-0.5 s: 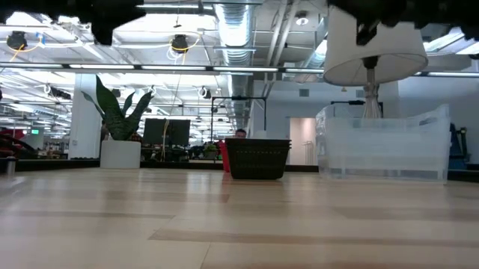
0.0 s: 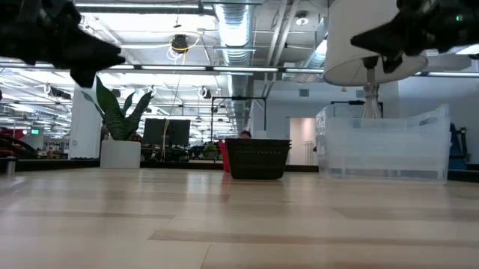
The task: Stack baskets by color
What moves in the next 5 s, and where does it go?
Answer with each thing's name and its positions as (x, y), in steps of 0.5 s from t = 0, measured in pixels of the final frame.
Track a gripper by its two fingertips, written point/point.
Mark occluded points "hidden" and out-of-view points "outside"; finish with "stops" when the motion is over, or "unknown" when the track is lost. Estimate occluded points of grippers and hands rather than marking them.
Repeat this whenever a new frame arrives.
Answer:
robot's left gripper: (125, 58)/(121, 51) (122, 63)/(116, 56) (117, 54)/(108, 45) stops
robot's right gripper: (350, 40)/(350, 40) (365, 83)/(364, 84) (370, 103)/(370, 103) stops

